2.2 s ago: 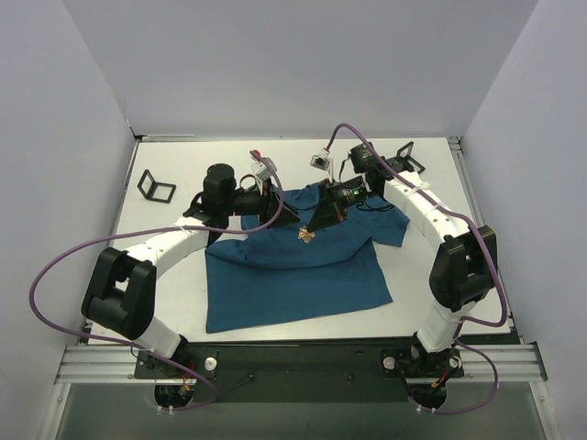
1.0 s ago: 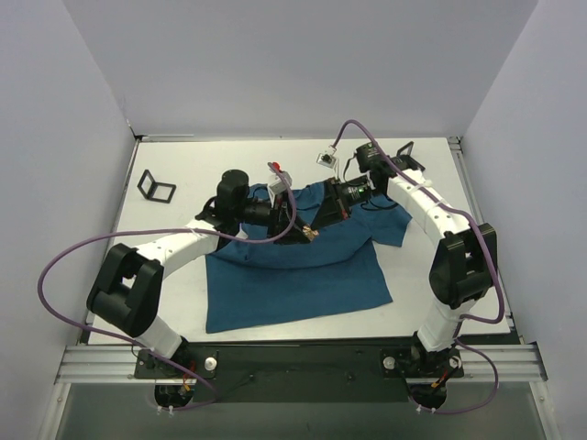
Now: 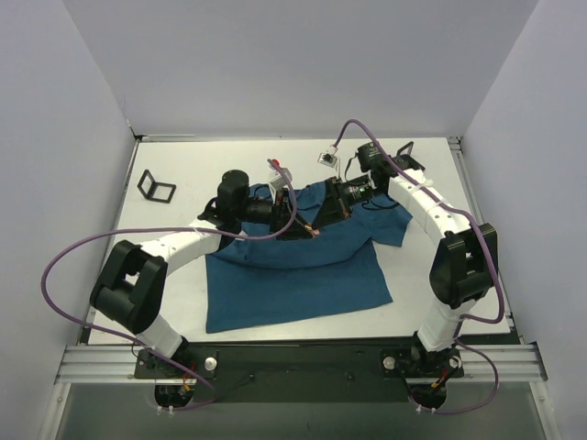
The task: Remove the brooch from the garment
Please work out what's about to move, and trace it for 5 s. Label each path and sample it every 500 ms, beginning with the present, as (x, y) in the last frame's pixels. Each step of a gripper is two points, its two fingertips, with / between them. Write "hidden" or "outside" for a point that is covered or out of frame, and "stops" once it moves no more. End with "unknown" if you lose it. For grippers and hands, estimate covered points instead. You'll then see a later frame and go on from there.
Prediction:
robot's right gripper: (312, 227)/(312, 227) (312, 227)/(312, 227) (311, 228)/(311, 228) (310, 229)/(310, 229) (310, 229)/(310, 229) (309, 229)/(309, 229) (309, 230)/(310, 230) (309, 231)/(309, 231) (310, 231)/(310, 231) (308, 238)/(308, 238) (309, 236)/(309, 236)

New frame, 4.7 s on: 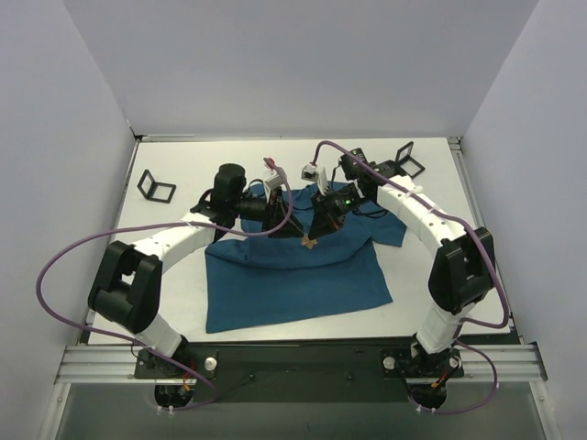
orange-gold brooch: (309, 242) (311, 241) (311, 242) (312, 242) (278, 199) hidden hidden hidden hidden hidden hidden
robot's left gripper: (303, 227)/(304, 234) (308, 236)/(308, 240) (308, 236)/(309, 238) (309, 235)/(309, 235) (276, 200)/(276, 200) (201, 187)/(201, 187) (169, 188)/(169, 188) (164, 176)/(164, 176) (156, 182)/(156, 182) stops
robot's right gripper: (309, 237)/(309, 237) (310, 236)/(310, 236) (309, 237)/(309, 237) (312, 236)/(312, 235) (330, 226)/(339, 213) (335, 238)/(348, 219) (340, 247)/(352, 227) (346, 250)/(357, 230) stops

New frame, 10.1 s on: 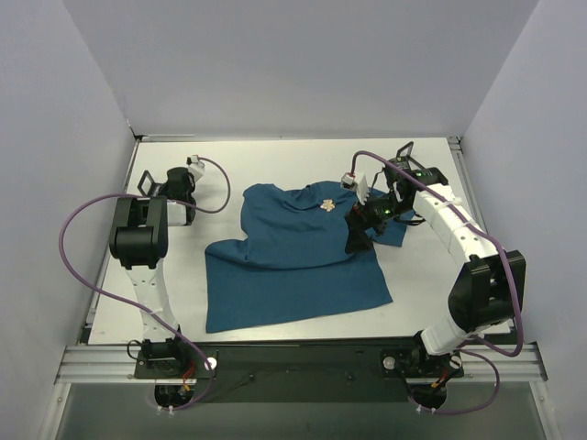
robot's left gripper: (160, 190)/(160, 190) (160, 190)/(162, 191) (160, 192)/(165, 194) (160, 189)/(167, 193) (159, 189)/(168, 193) (157, 189)/(165, 193) (156, 185)/(164, 189) (198, 157)/(222, 172) (224, 178)/(248, 196) (215, 181)/(241, 197) (217, 185)/(243, 201)
robot's right gripper: (345, 251)/(355, 232) (345, 251)/(355, 232) (345, 251)/(355, 232) (345, 251)/(355, 232) (345, 251)/(355, 231) (346, 250)/(355, 231) (347, 252)/(356, 232) (340, 225)/(355, 210) (319, 207)/(335, 194) (318, 211)/(333, 198) (320, 213)/(334, 200)

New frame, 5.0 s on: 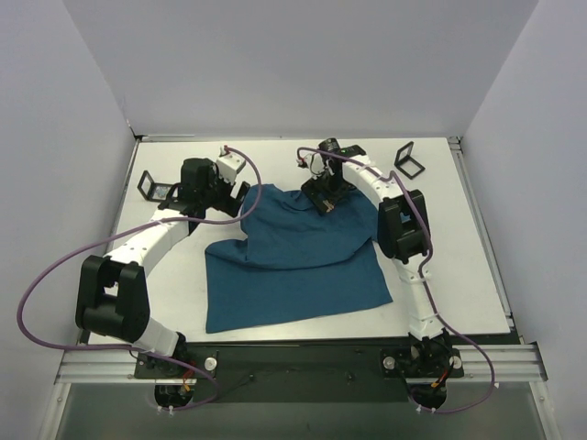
robot's left gripper: (217, 186)/(243, 201) (218, 188)/(243, 203) (219, 190)/(244, 205) (226, 190)/(249, 208) (234, 190)/(255, 210) (233, 197)/(254, 216) (233, 198)/(254, 217) (233, 199)/(254, 218) (233, 200)/(254, 219) (233, 200)/(254, 219) (242, 197)/(259, 219)
robot's right gripper: (319, 213)/(334, 200) (322, 214)/(330, 206) (322, 213)/(328, 208) (325, 207)/(330, 204) (319, 214)/(328, 208) (315, 213)/(328, 205) (316, 216)/(328, 208) (315, 216)/(326, 208) (316, 215)/(325, 208) (317, 214)/(324, 209) (323, 209)/(329, 208)

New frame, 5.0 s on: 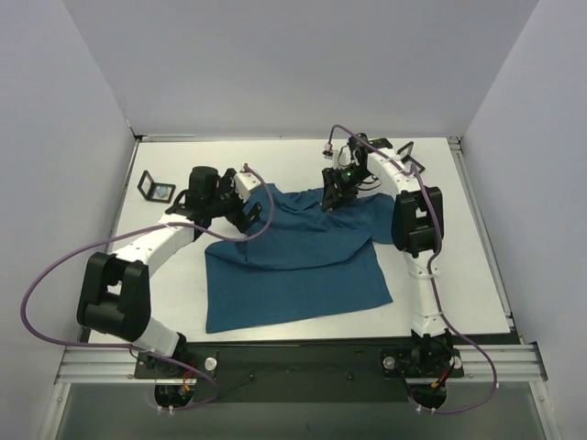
pale leaf-shaped brooch: (325, 206) hidden hidden hidden hidden hidden (314, 225) hidden hidden hidden (313, 226)
robot's left gripper: (243, 195)/(261, 218) (277, 201)/(286, 228) (286, 198)/(296, 225) (297, 208)/(303, 231) (305, 223)/(305, 223) (306, 226)/(306, 226) stops
robot's right gripper: (322, 209)/(328, 208) (312, 214)/(316, 215) (311, 223)/(315, 224) (309, 225)/(313, 226) (308, 228)/(312, 228) (322, 217)/(330, 214) (316, 233)/(322, 227) (314, 238)/(321, 231) (309, 233)/(316, 225) (305, 234)/(312, 226) (308, 228)/(313, 225)

